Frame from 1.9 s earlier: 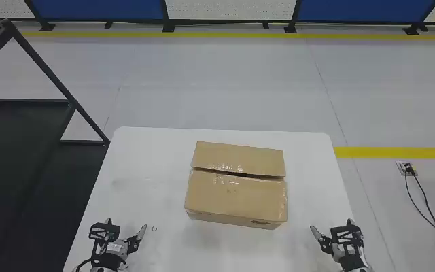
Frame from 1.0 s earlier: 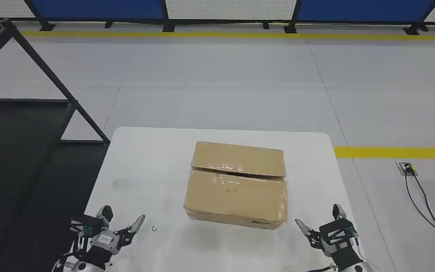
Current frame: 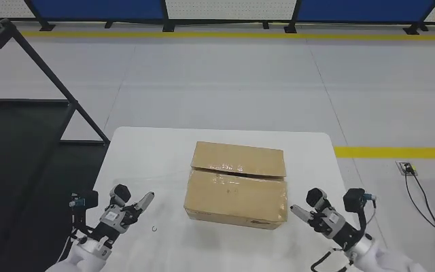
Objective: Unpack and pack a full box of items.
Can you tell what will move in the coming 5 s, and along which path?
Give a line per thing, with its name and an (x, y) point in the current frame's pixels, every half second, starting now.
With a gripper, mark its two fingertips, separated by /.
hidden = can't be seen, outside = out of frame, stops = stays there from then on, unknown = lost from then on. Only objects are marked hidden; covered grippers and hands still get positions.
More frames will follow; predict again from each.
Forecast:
robot's left gripper: (122, 187)/(154, 195) (127, 189)/(157, 197) (137, 186)/(157, 191) (136, 188)/(154, 192) (144, 187)/(163, 191) (156, 203)/(182, 215) (163, 212)/(189, 224) (166, 212)/(192, 222) stops
robot's right gripper: (291, 210)/(311, 191) (294, 205)/(305, 190) (291, 193)/(293, 184) (293, 188)/(286, 182) (308, 221)/(284, 200) (291, 258)/(276, 228) (284, 260)/(273, 235) (302, 246)/(278, 224) (316, 236)/(281, 219) (281, 175)/(273, 192) (278, 156)/(272, 176)

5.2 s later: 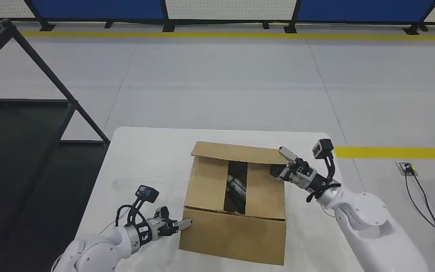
robot's left gripper: (166, 212)/(192, 222) (166, 212)/(192, 222) (166, 212)/(192, 222) (166, 212)/(192, 222) (166, 212)/(192, 222) (166, 212)/(192, 222) (166, 212)/(192, 222) (163, 211)/(193, 221) (165, 211)/(194, 224) (147, 201)/(173, 205) (155, 199)/(184, 198)
robot's right gripper: (282, 147)/(272, 167) (274, 125)/(263, 145) (272, 124)/(261, 145) (264, 103)/(262, 129) (253, 106)/(259, 131) (243, 113)/(253, 137) (243, 114)/(253, 138) (243, 113)/(253, 137) (245, 110)/(255, 135) (249, 102)/(250, 127) (246, 114)/(245, 137)

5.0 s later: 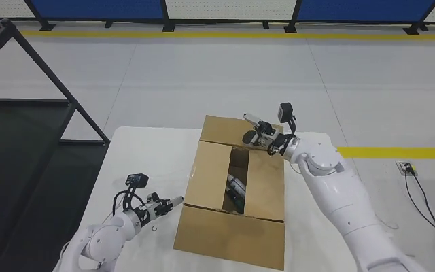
robot's left gripper: (155, 199)/(184, 198) (163, 201)/(191, 206) (160, 200)/(189, 203) (167, 202)/(195, 207) (171, 207)/(199, 216) (152, 201)/(166, 207) (147, 201)/(160, 203) (139, 197)/(144, 198) (137, 196)/(139, 195) (133, 191)/(137, 191) (147, 193)/(162, 192)
robot's right gripper: (246, 114)/(245, 137) (233, 140)/(242, 159) (229, 147)/(241, 163) (228, 150)/(241, 166) (227, 152)/(240, 167) (224, 156)/(239, 171) (214, 161)/(228, 174) (209, 145)/(212, 162) (202, 146)/(205, 162) (166, 147)/(176, 163) (152, 143)/(165, 159)

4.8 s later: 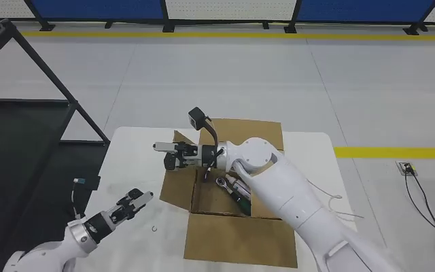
robot's left gripper: (141, 194)/(151, 194) (150, 192)/(170, 190) (139, 195)/(161, 188) (140, 201)/(162, 194) (141, 205)/(164, 198) (139, 205)/(162, 198) (137, 207)/(160, 199) (142, 205)/(159, 200) (152, 201)/(155, 201) (142, 198)/(149, 195) (127, 197)/(140, 191)
robot's right gripper: (156, 145)/(167, 160) (153, 141)/(164, 157) (180, 135)/(178, 145) (219, 140)/(205, 148) (212, 144)/(202, 153) (210, 143)/(202, 153) (209, 144)/(201, 154) (209, 146)/(200, 155) (211, 146)/(202, 155) (203, 149)/(206, 161) (179, 154)/(188, 164)

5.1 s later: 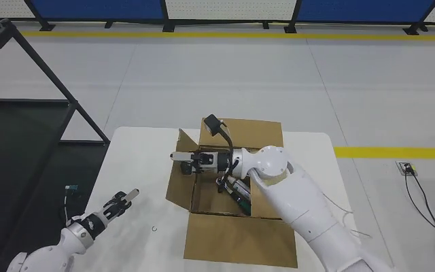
robot's left gripper: (126, 197)/(138, 190) (122, 196)/(131, 189) (135, 201)/(144, 196) (143, 202)/(154, 197) (133, 200)/(141, 192) (130, 194)/(136, 185) (119, 186)/(125, 179) (136, 167)/(147, 171) (187, 165)/(206, 165) (195, 164)/(211, 161) (242, 169)/(267, 157)
robot's right gripper: (172, 155)/(184, 165) (152, 157)/(172, 166) (147, 160)/(169, 169) (150, 155)/(170, 165) (153, 156)/(173, 167) (159, 146)/(176, 157) (184, 131)/(194, 142) (239, 136)/(237, 141) (277, 148)/(272, 148) (278, 146)/(275, 144) (316, 156)/(309, 149)

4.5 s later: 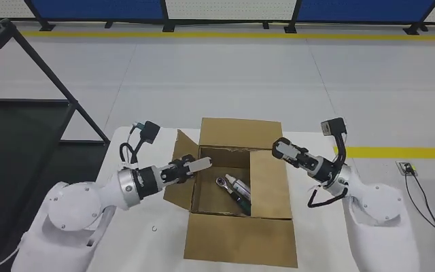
cardboard box: (237, 190) (237, 190) (237, 190) (237, 190) (238, 189) (240, 189) (241, 189) (242, 188) (244, 188) (248, 188) (249, 188)
robot's left gripper: (195, 164)/(211, 161) (242, 169)/(267, 157) (245, 172)/(271, 156) (242, 178)/(267, 163) (249, 177)/(270, 160) (253, 168)/(269, 148) (263, 162)/(281, 143) (282, 159)/(309, 141) (293, 161)/(322, 144) (274, 148)/(297, 129) (237, 155)/(256, 141)
robot's right gripper: (278, 146)/(275, 144) (316, 156)/(309, 149) (321, 156)/(312, 149) (316, 154)/(308, 148) (322, 154)/(312, 147) (319, 157)/(310, 149) (324, 186)/(307, 167) (328, 207)/(307, 181) (314, 222)/(302, 192) (318, 201)/(315, 184) (323, 181)/(320, 178)

